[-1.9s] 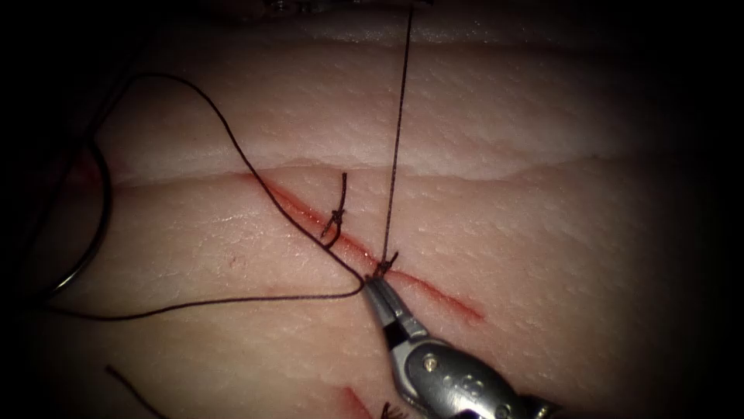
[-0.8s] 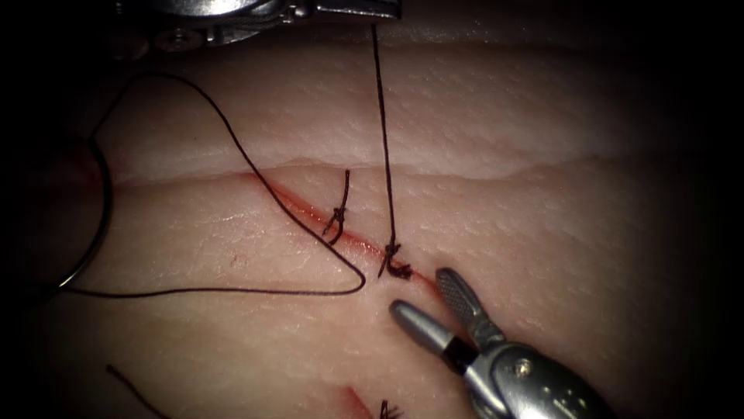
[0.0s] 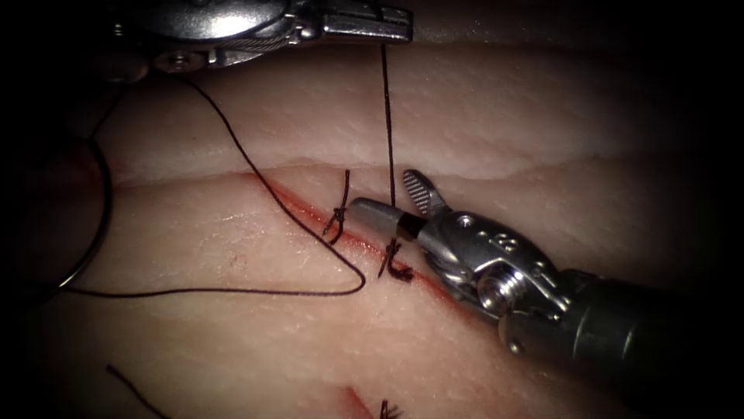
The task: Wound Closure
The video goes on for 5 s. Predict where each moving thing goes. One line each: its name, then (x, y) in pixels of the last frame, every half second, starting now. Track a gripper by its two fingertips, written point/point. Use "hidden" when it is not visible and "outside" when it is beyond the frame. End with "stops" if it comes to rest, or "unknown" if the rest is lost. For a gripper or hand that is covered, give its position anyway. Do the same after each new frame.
black suture thread: (387, 99) (398, 93) (403, 93) (420, 83) (308, 325) (277, 309) (274, 213) (295, 243) (395, 370) stops
left gripper: (412, 17)/(410, 36) (427, 30)/(425, 50) (441, 44)/(438, 64) (460, 78)/(458, 99) (453, 304)/(447, 328) (404, 301)/(384, 369) (346, 230)/(311, 352) (266, 270)/(238, 361) (180, 335)/(164, 379) (267, 355)/(251, 401) (435, 319)/(429, 357)
right gripper: (350, 206)/(407, 172) (325, 203)/(382, 165) (313, 204)/(367, 164) (364, 213)/(418, 173) (521, 250)/(565, 207) (551, 263)/(594, 220) (543, 268)/(586, 226) (534, 275)/(577, 233) (519, 281)/(565, 238) (523, 281)/(568, 236) (539, 283)/(584, 229)

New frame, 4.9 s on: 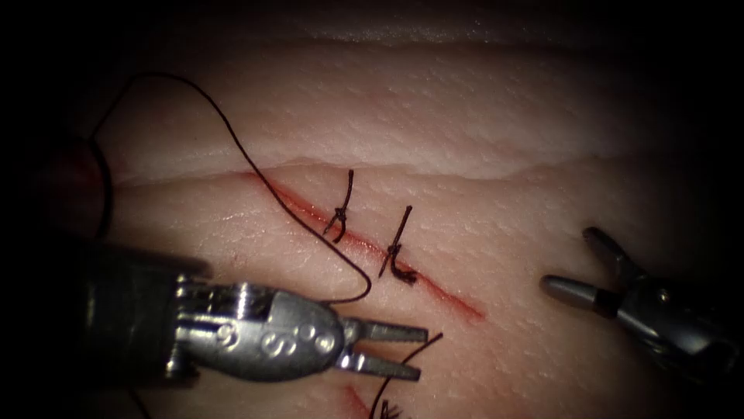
short frayed suture piece: (403, 275) (403, 275) (403, 275) (403, 275) (405, 274) (405, 265) (402, 257) (397, 256) (391, 256) (383, 257) (382, 261)
left gripper: (427, 335)/(420, 375) (466, 255)/(465, 286) (441, 259)/(439, 298) (420, 263)/(417, 298) (411, 267)/(409, 282) (410, 258)/(408, 270) (407, 251)/(405, 263) (402, 250)/(399, 262) (395, 250)/(392, 262) (388, 251)/(384, 263) (387, 254)/(383, 267)
right gripper: (542, 283)/(586, 229) (527, 282)/(574, 228) (508, 285)/(557, 231) (492, 287)/(542, 232) (480, 287)/(523, 229) (440, 294)/(471, 226) (395, 293)/(421, 220) (361, 285)/(387, 214) (330, 277)/(355, 208) (317, 259)/(333, 215) (321, 251)/(331, 212)

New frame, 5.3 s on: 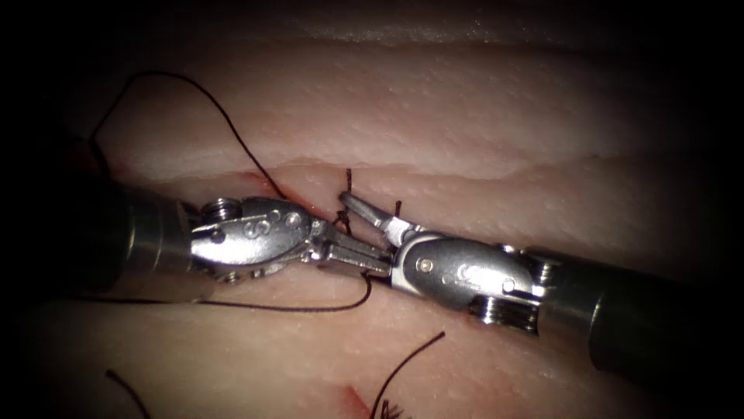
short frayed suture piece: (387, 264) (338, 280) (334, 222) (347, 137) (332, 115) (295, 115) (274, 95) (281, 71) (293, 64) (302, 111) (287, 138)
left gripper: (393, 257)/(388, 271) (342, 274)/(338, 286) (337, 216)/(334, 230) (350, 132)/(348, 144) (335, 113)/(333, 150) (298, 115)/(293, 190) (277, 95)/(276, 150) (284, 70)/(288, 110) (298, 62)/(278, 94) (306, 99)/(288, 126) (287, 131)/(272, 157)
right gripper: (327, 262)/(342, 196) (343, 286)/(360, 214) (422, 309)/(450, 237) (462, 314)/(492, 242) (466, 315)/(497, 243) (465, 316)/(496, 244) (462, 316)/(494, 244) (448, 319)/(480, 248) (443, 324)/(474, 252) stops

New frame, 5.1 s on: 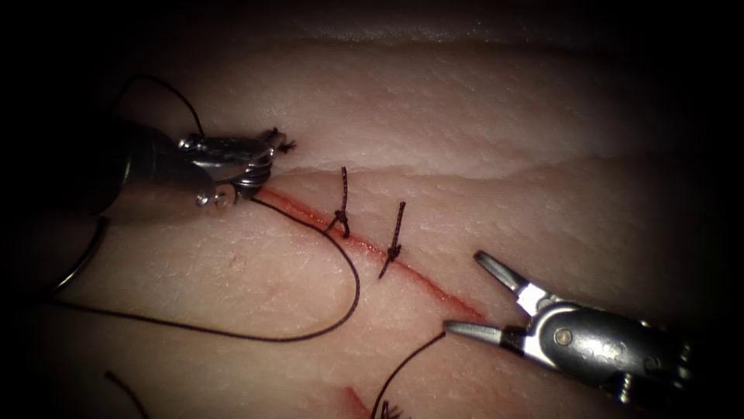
short frayed suture piece: (282, 142) (264, 161) (238, 170) (227, 140) (299, 47) (325, 84) (284, 88) (259, 71) (294, 84) (277, 107) (237, 120)
curved needle with black thread: (189, 226) (184, 223) (178, 223) (175, 229) (180, 230) (182, 230) (180, 228) stops
left gripper: (282, 136)/(267, 163) (267, 161)/(231, 177) (251, 164)/(206, 175) (250, 118)/(214, 147) (307, 33)/(277, 132) (317, 84)/(303, 157) (279, 95)/(268, 158) (258, 82)/(248, 136) (288, 99)/(285, 141) (271, 122)/(266, 165) (237, 128)/(219, 169)
right gripper: (444, 326)/(477, 254) (445, 322)/(479, 249) (445, 321)/(480, 248) (443, 325)/(477, 252) (433, 325)/(467, 253) (431, 326)/(465, 253) (427, 326)/(461, 253) (422, 328)/(456, 254) (413, 332)/(448, 259) (405, 336)/(439, 264) (406, 339)/(440, 267)

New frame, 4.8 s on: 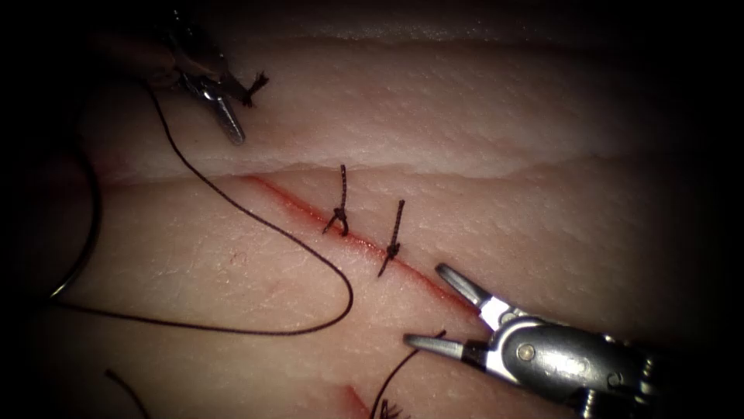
short frayed suture piece: (256, 87) (209, 170) (221, 82) (277, 129) (262, 174) (246, 164) (230, 153) (232, 149) (239, 173) (217, 148) (223, 150)
curved needle with black thread: (177, 227) (172, 230) (175, 228) (175, 230) (165, 235) (159, 243) (152, 251) (157, 254) (145, 252) (93, 231) (162, 248)
left gripper: (250, 101)/(241, 142) (217, 168)/(187, 211) (231, 77)/(203, 161) (286, 125)/(256, 223) (261, 177)/(214, 272) (245, 172)/(196, 276) (230, 166)/(179, 280) (237, 154)/(204, 252) (257, 169)/(237, 234) (197, 134)/(176, 202) (158, 101)/(148, 195)
right gripper: (405, 339)/(438, 267) (408, 340)/(442, 267) (404, 334)/(438, 262) (401, 332)/(436, 256) (398, 334)/(433, 259) (386, 329)/(422, 251) (374, 323)/(411, 244) (343, 298)/(383, 214) (341, 308)/(378, 228) (342, 318)/(373, 249) (358, 315)/(386, 244)

